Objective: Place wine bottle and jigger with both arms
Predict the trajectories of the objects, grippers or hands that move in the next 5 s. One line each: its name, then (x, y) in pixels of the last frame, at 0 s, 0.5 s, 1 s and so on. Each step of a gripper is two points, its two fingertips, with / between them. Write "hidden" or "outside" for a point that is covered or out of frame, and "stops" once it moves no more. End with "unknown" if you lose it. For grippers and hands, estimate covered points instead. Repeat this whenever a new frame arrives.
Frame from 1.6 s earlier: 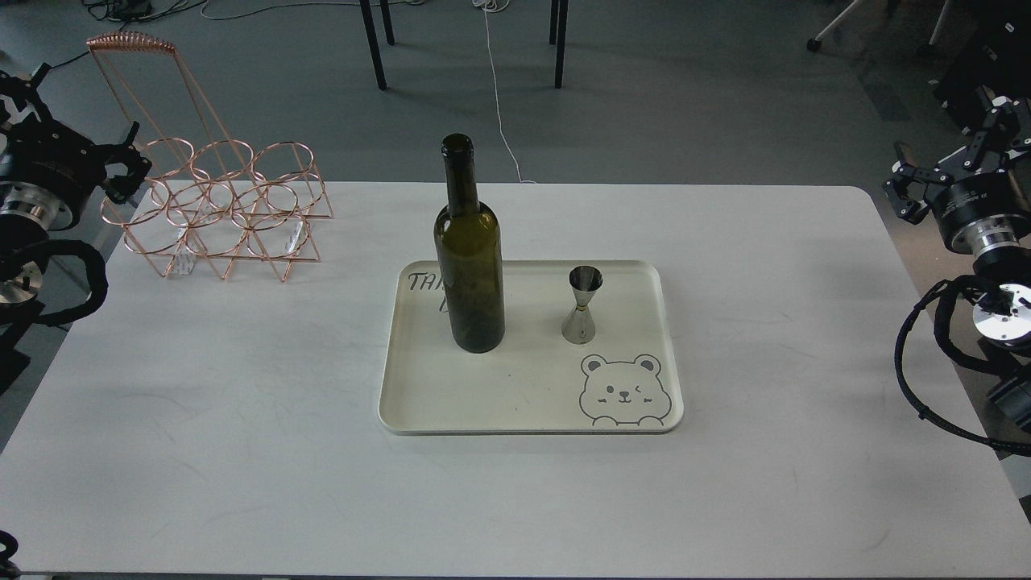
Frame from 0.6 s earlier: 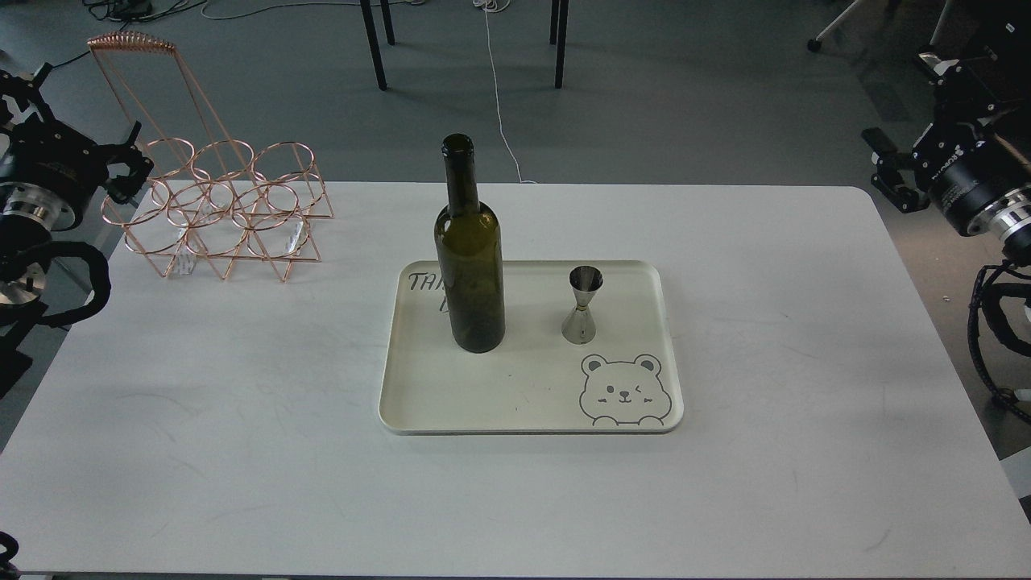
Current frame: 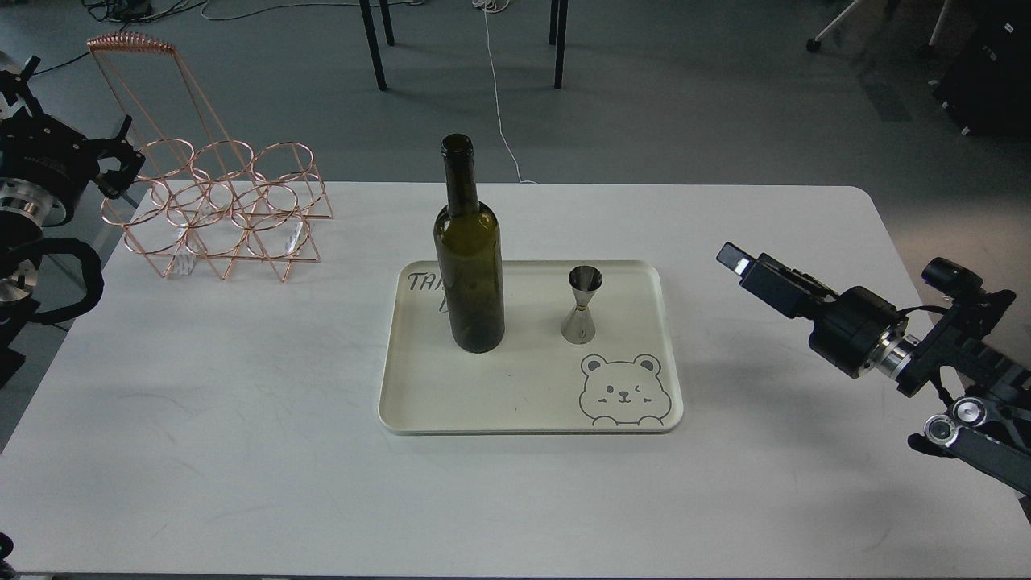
steel jigger: (582, 304) (582, 304) (582, 304) (590, 295) (652, 261) (775, 247) (804, 281) (793, 299) (789, 308) stops
robot's left gripper: (33, 65)/(118, 114) (18, 59)/(106, 110) outside/(75, 98) outside/(72, 86) outside/(50, 64) outside/(41, 53) outside/(47, 55) outside/(46, 45) outside/(35, 37) outside outside/(71, 6)
robot's right gripper: (715, 261)/(748, 268) (591, 330)/(618, 310) (555, 308)/(573, 294) (564, 290)/(564, 289) (624, 227)/(625, 227) (766, 224)/(767, 223) (779, 260)/(783, 259) (769, 277)/(790, 273) (759, 295)/(807, 284) (840, 282)/(892, 275) (945, 56)/(974, 91)

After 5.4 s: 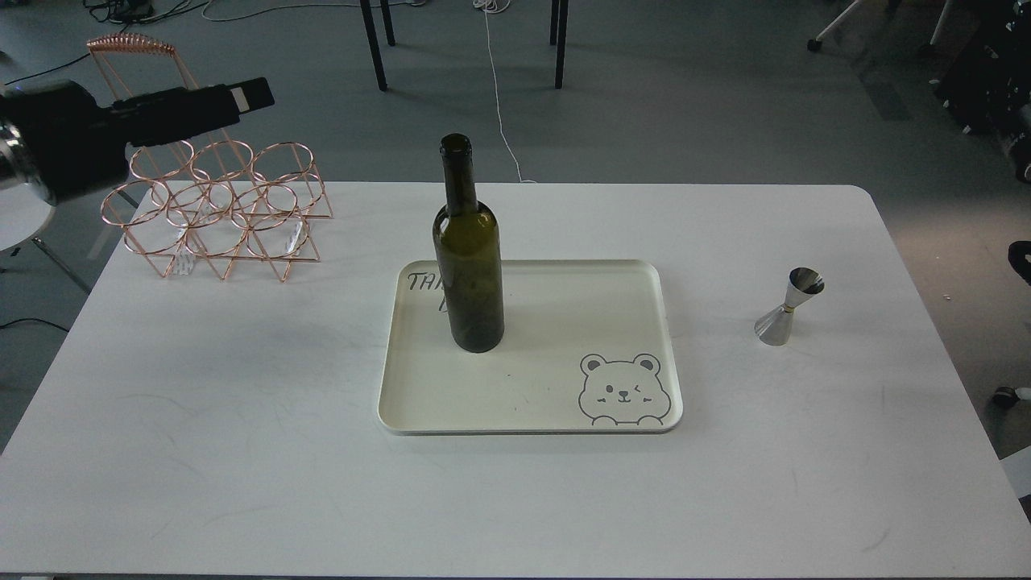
dark green wine bottle: (469, 259) (469, 259) (469, 259) (468, 257) (440, 205) (338, 101) (198, 87) (205, 116) (217, 115) (220, 112) (233, 138)
robot's left gripper: (267, 86)/(220, 95) (418, 193)/(368, 148) (494, 192)/(448, 151) (497, 171)/(480, 158) (480, 98)/(472, 91) outside outside outside outside outside (204, 10)/(188, 6)
robot's right gripper: outside/(986, 58) outside/(1000, 71) outside/(999, 63) outside/(1004, 62) outside/(1005, 54) outside/(1019, 55) outside/(1006, 49) stops

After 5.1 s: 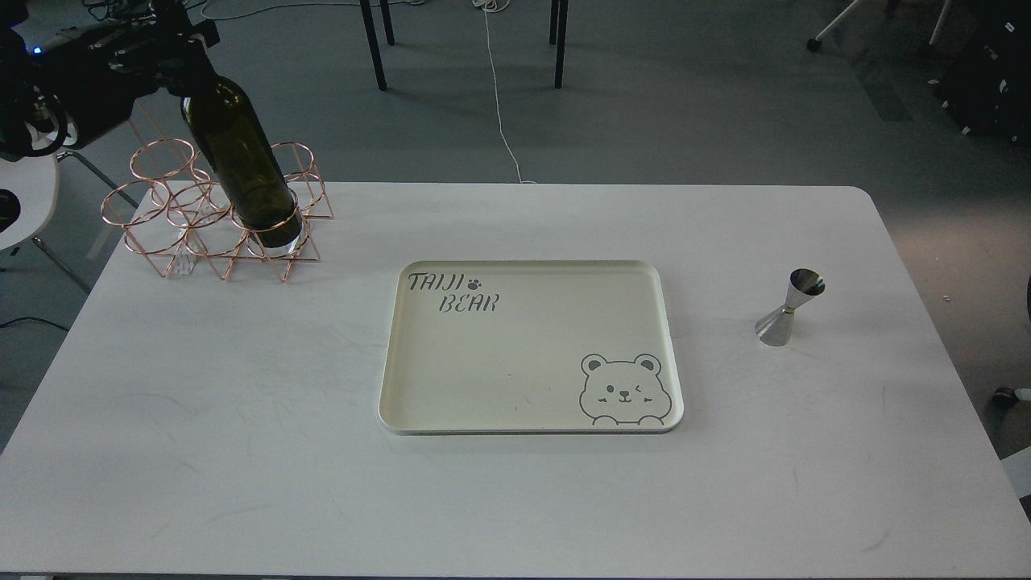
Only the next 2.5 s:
dark green wine bottle: (235, 143) (245, 167) (250, 184) stops
robot's left gripper: (209, 21)/(192, 17) (224, 63)/(191, 56) (205, 30)/(142, 32) outside outside/(3, 64) outside/(29, 153)
robot's right gripper: outside/(1009, 51) outside/(1010, 50) outside/(1015, 50) outside outside outside/(989, 165)

